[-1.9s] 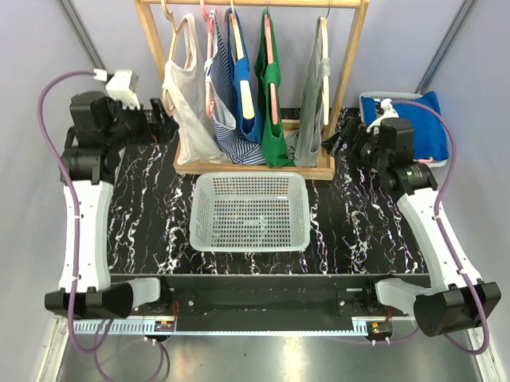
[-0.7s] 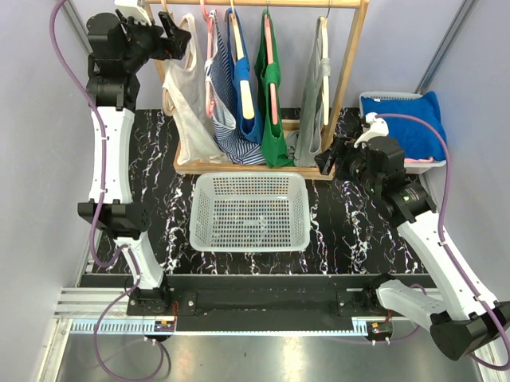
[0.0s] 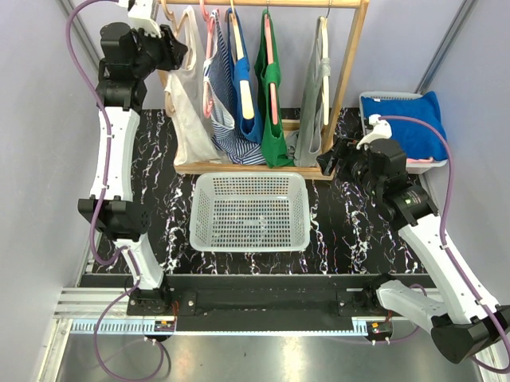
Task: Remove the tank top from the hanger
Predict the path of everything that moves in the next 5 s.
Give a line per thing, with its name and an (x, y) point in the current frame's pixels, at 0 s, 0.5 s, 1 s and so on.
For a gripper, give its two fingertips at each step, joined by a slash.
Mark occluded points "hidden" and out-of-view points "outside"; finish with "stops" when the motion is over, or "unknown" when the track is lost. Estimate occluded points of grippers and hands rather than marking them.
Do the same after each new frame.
white tank top: (191, 108) (189, 107) (187, 105) (181, 108) (165, 122) (139, 102) (121, 86) (161, 89) (185, 116) (195, 120) (189, 101)
beige hanger: (177, 53) (178, 53) (173, 52) (158, 60) (123, 76) (76, 34) (68, 10) (82, 8) (62, 4) (111, 12) (91, 3)
robot's left gripper: (174, 45)/(185, 47) (179, 50)/(180, 50) (174, 45)/(174, 45) (158, 52)/(159, 52) (115, 89)/(115, 89) (55, 35)/(56, 35) outside (58, 1)/(59, 1) (23, 12)/(24, 13) outside outside
robot's right gripper: (318, 158)/(339, 161) (320, 158)/(339, 161) (317, 158)/(335, 161) (316, 160)/(333, 163) (316, 161)/(333, 162) (313, 169)/(330, 170) (311, 173)/(327, 173) (309, 177)/(325, 178) stops

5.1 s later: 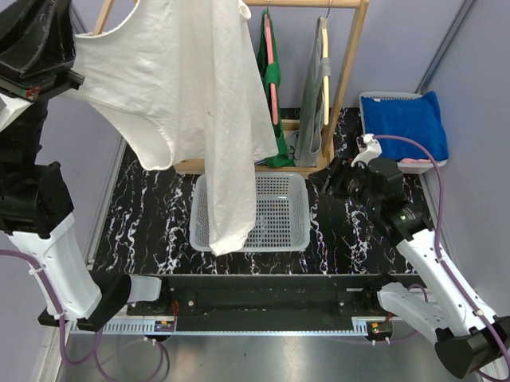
white tank top: (188, 97) (190, 90) (191, 87) (206, 139) (220, 166) (227, 190) (228, 200) (229, 202) (229, 202) (229, 202) (236, 200)
beige hanger: (88, 2) (92, 1) (102, 3) (160, 69) (199, 100) (220, 133) (228, 151) (237, 155) (237, 155) (237, 156) (230, 161)
robot's left gripper: outside outside outside (143, 85)/(143, 85) (162, 114)/(163, 115) (192, 142)/(192, 143) (207, 164)/(207, 165) (215, 161)/(215, 161) (216, 161)/(217, 162) (216, 162)/(216, 163) (203, 170)/(203, 170)
robot's right gripper: (310, 176)/(325, 178) (310, 176)/(324, 178) (310, 178)/(324, 179) (309, 177)/(324, 179) (309, 174)/(324, 176) (320, 161)/(337, 159) (302, 149)/(317, 146) (290, 151)/(305, 146) (286, 150)/(297, 147) (290, 147)/(290, 147) (319, 150)/(319, 150)

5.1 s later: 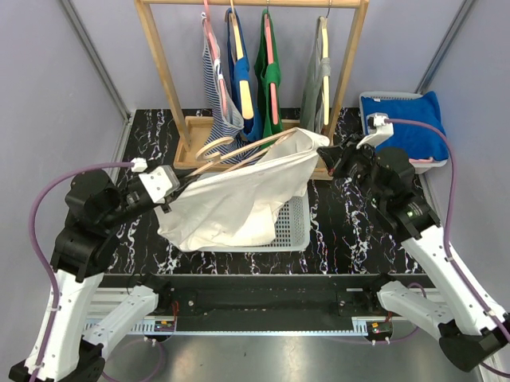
white tank top: (237, 200) (230, 199) (222, 198) (226, 204) (231, 210) (232, 211) (233, 212) (235, 212) (239, 210) stops
beige hanger: (228, 162) (241, 131) (254, 99) (260, 112) (266, 140) (272, 150) (277, 156) (286, 161) (302, 165) (301, 170) (302, 173)
robot's left gripper: (199, 172)/(199, 172) (202, 167)/(202, 168) (219, 101)/(219, 101) (233, 120)/(233, 121) (247, 143)/(247, 144) (257, 155)/(257, 156) (263, 157)/(263, 157) (259, 137)/(266, 168) (217, 138)/(235, 177) (225, 167)/(241, 196) (237, 171)/(250, 191)
robot's right gripper: (322, 148)/(322, 148) (311, 161)/(311, 161) (285, 177)/(294, 175) (299, 165)/(324, 157) (294, 144)/(318, 123) (280, 150)/(298, 121) (275, 151)/(286, 129) (286, 138)/(287, 135) (296, 134)/(297, 132) (292, 139)/(293, 138) (291, 144)/(292, 143)

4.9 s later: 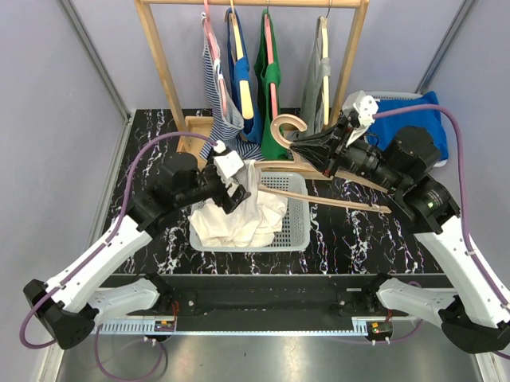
beige hanger: (301, 174) (304, 173) (303, 174) (301, 175) (303, 175) (314, 178) (298, 183) (288, 179) (281, 177) (264, 164) (225, 137)
robot's left gripper: (235, 170)/(251, 194) (243, 181)/(245, 185) (226, 162)/(244, 190) (229, 169)/(247, 195) (231, 158)/(250, 182) (218, 137)/(241, 164) (236, 162)/(244, 202) (251, 179)/(253, 205) (253, 186)/(253, 187) (245, 178)/(245, 178) (185, 159)/(186, 160)
robot's right gripper: (292, 143)/(292, 142) (290, 142)/(291, 142) (293, 147)/(293, 146) (289, 144)/(289, 144) (286, 144)/(287, 143) (303, 150)/(304, 149) (280, 156)/(280, 156) (272, 148)/(272, 147) (268, 149)/(268, 149) (269, 154)/(280, 125) (306, 148)/(330, 116)

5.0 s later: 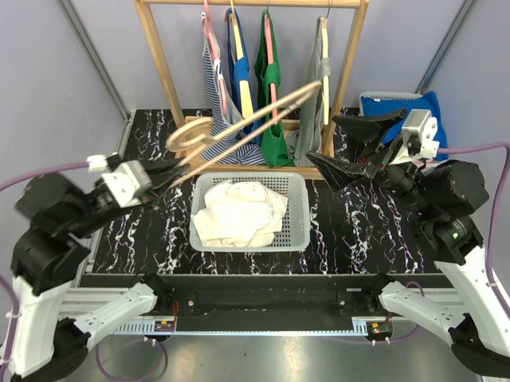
beige hanger: (226, 138) (152, 100) (165, 108) (174, 83) (168, 64) (168, 51) (170, 46) (170, 44) (170, 44) (168, 50) (167, 53)
robot's left gripper: (191, 161)/(191, 162) (131, 136)/(132, 137) (157, 128)/(158, 128) (168, 90)/(168, 90) (157, 66)/(158, 66) (160, 50)/(161, 51) (162, 50)/(162, 50) (163, 49)/(163, 49) (163, 51)/(163, 51) (161, 53)/(170, 56) (143, 60)/(177, 69)
robot's right gripper: (306, 149)/(330, 116) (293, 150)/(317, 122) (297, 149)/(321, 122) (301, 153)/(325, 125) (304, 157)/(327, 130) (302, 157)/(325, 131) (305, 159)/(327, 134) (313, 167)/(334, 141) (309, 168)/(329, 144) stops

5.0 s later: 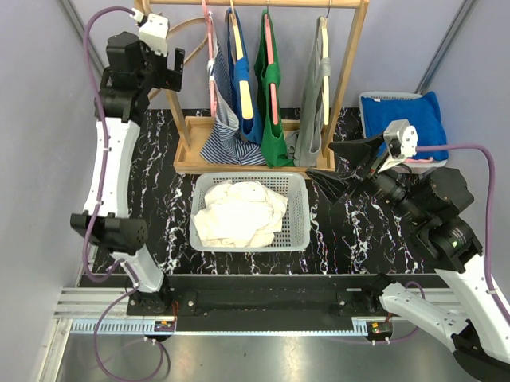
beige hanger: (167, 53) (163, 53) (162, 53) (163, 54) (164, 54) (164, 54) (164, 54) (164, 54) (163, 54) (163, 54) (158, 65)
robot's left gripper: (145, 61)/(178, 70) (165, 47)/(204, 63) (203, 57)/(235, 69) (176, 69)/(212, 81) (141, 149)/(176, 153) (148, 153)/(175, 148) (154, 127)/(178, 123) (162, 116)/(184, 116) (174, 111)/(177, 112) (173, 115)/(177, 115) (168, 127)/(171, 127)
robot's right gripper: (306, 167)/(327, 143) (304, 167)/(325, 144) (323, 142)/(354, 137) (317, 145)/(348, 140) (316, 145)/(348, 140) (319, 144)/(351, 140) (313, 144)/(345, 139) (308, 139)/(340, 135) stops

